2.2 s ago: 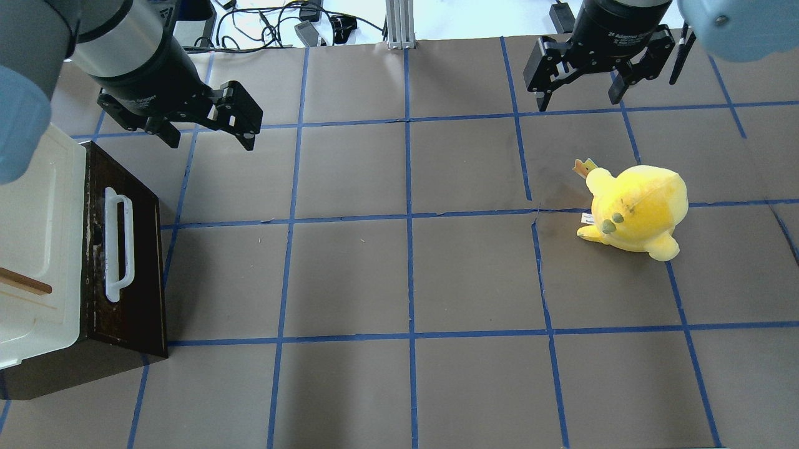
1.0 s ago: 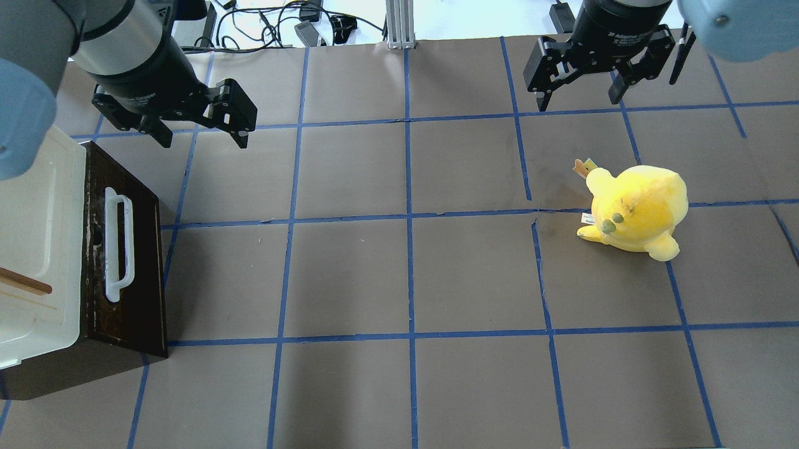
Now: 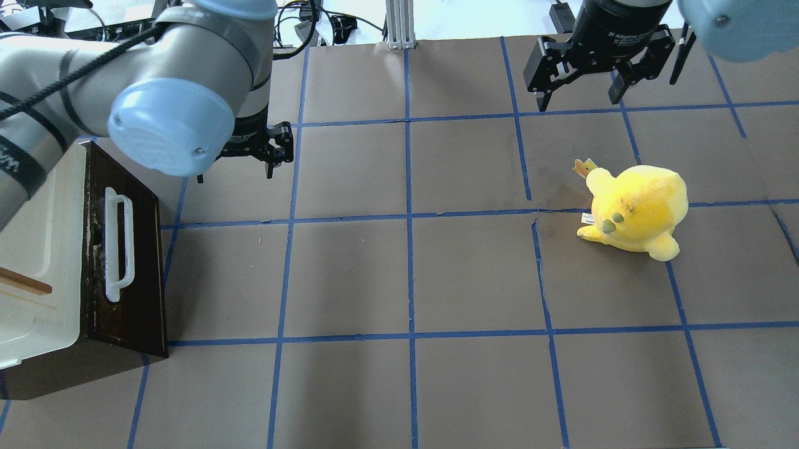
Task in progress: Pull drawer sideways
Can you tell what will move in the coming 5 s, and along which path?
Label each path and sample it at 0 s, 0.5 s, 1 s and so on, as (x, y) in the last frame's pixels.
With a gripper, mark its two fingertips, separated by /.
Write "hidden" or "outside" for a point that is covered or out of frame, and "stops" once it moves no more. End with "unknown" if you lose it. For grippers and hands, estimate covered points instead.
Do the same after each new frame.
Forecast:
robot's left gripper: (204, 179)/(266, 175) (180, 203)/(235, 212) (157, 217)/(207, 234) (135, 225)/(183, 243) (114, 220)/(159, 245) (115, 214)/(155, 242) (110, 216)/(148, 246) (101, 214)/(140, 245) (101, 207)/(137, 238) (103, 213)/(131, 236) (106, 217)/(127, 235)

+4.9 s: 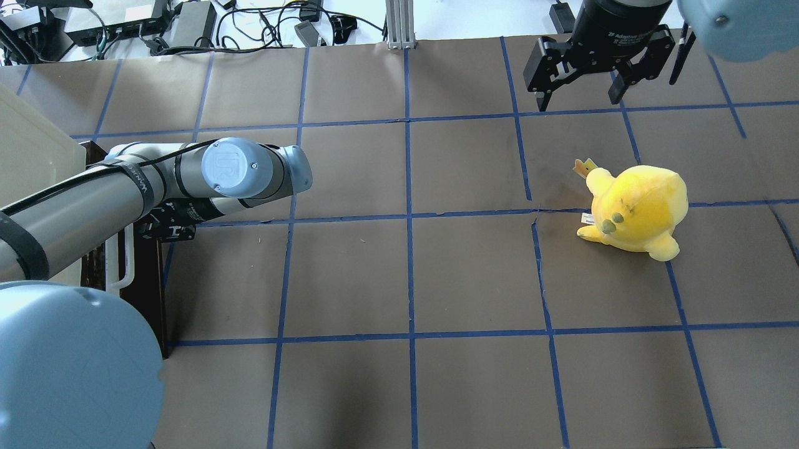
dark wooden drawer with white handle: (80, 251) (80, 251) (80, 251) (80, 251) (80, 251) (81, 251) (83, 250) (85, 249) (93, 247) (102, 245) (111, 243)
robot's left gripper: (104, 215)/(129, 235) (107, 217)/(128, 234) (109, 219)/(128, 234) (112, 222)/(126, 234) (113, 222)/(127, 233) (117, 224)/(127, 232) (119, 222)/(129, 229) (121, 220)/(130, 228) (129, 215)/(139, 223) (139, 213)/(149, 221) (152, 214)/(161, 221)

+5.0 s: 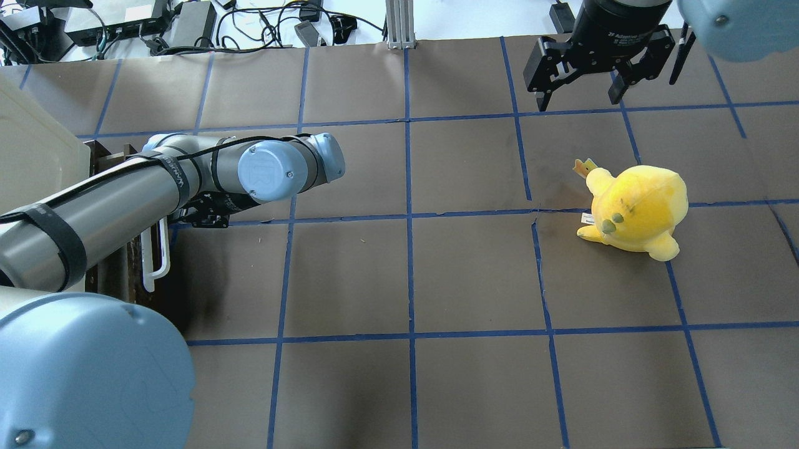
dark wooden drawer with white handle: (111, 243) (120, 241) (127, 240) (132, 238) (139, 237) stops
robot's left gripper: (152, 214)/(161, 221) (163, 211)/(173, 218) (172, 204)/(182, 211) (177, 201)/(187, 208) (183, 199)/(193, 206) (186, 198)/(198, 207) (178, 183)/(215, 212) (180, 159)/(227, 188) (208, 130)/(270, 145) (191, 117)/(260, 122) (177, 125)/(245, 127)

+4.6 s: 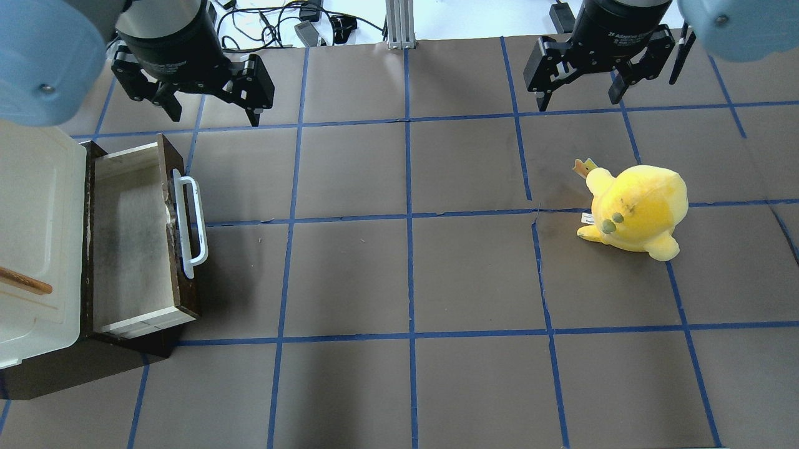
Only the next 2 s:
robot's left gripper: (186, 117)/(256, 121) (177, 124)/(244, 126) (171, 123)/(237, 124) stops

